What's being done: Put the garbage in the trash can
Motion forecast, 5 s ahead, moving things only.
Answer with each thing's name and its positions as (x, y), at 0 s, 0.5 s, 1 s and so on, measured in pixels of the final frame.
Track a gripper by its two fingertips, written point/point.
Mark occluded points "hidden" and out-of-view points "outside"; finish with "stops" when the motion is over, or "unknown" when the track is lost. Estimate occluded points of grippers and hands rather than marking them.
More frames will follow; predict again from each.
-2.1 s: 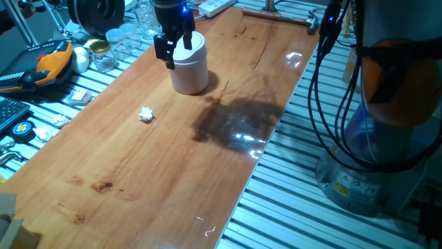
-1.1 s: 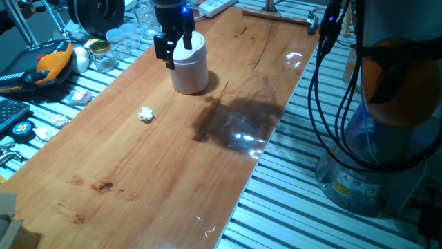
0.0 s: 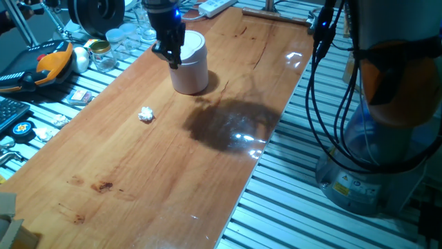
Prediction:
gripper: (173, 67)/(178, 62) (170, 73)/(170, 73) (169, 80)/(169, 80) (161, 86)/(161, 86) (154, 84)/(154, 84) (154, 84)/(154, 84) (154, 84)/(154, 84) (151, 85)/(151, 85) (145, 93)/(145, 93) (143, 98)/(143, 98) (143, 103)/(143, 103)

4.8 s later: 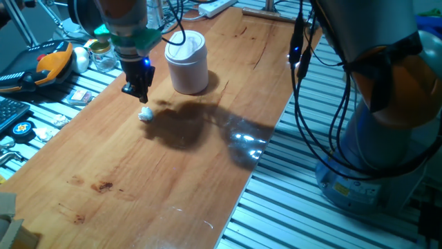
gripper: (142, 100)/(142, 100) (143, 106)/(143, 106) (143, 109)/(143, 108) (139, 112)/(147, 103) (135, 113)/(150, 97) (134, 113)/(150, 95) (136, 118)/(152, 100) (137, 121)/(152, 103) (139, 122)/(151, 108) (139, 122)/(151, 109) (140, 121)/(148, 111)

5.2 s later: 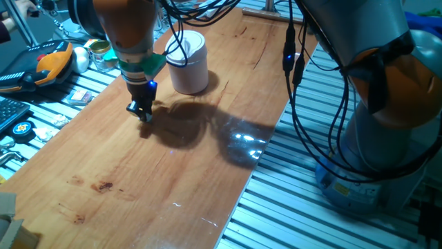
crumpled white paper ball: (145, 116) (144, 112) (143, 109) (142, 106) (145, 92) (148, 79) (152, 73) (155, 71) (155, 71) (155, 69) (161, 59)
gripper: (142, 119)/(146, 113) (144, 116)/(144, 116) (143, 112)/(143, 112) (143, 102)/(143, 102) (144, 89)/(145, 88) (149, 77)/(150, 76) (155, 71)/(156, 70) (157, 71)/(157, 70) (156, 71)/(157, 70) (158, 68)/(158, 68) (164, 54)/(165, 54)

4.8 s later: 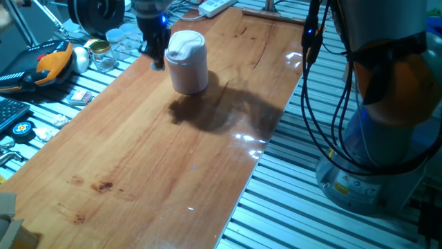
crumpled white paper ball: (157, 65) (165, 51) (169, 45) (172, 43) (174, 44) (175, 46) (176, 49) (177, 51) (176, 53) (176, 54) hidden
gripper: (158, 67)/(159, 66) (165, 53)/(165, 53) (171, 44)/(171, 44) (172, 44)/(172, 44) (175, 45)/(175, 44) (176, 48)/(176, 47) (176, 50)/(177, 49) (177, 53)/(177, 52) (177, 54)/(177, 54) stops

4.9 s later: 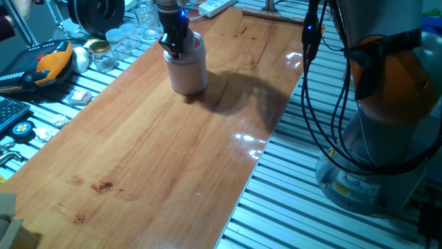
gripper: (175, 57)/(179, 52) (175, 56)/(178, 52) (174, 50)/(174, 50) (169, 43)/(169, 43) (171, 39)/(171, 39) (180, 34)/(180, 34) (182, 33)/(182, 33) (175, 34)/(175, 34) (168, 45)/(168, 45) (168, 64)/(168, 64) (162, 80)/(162, 80)

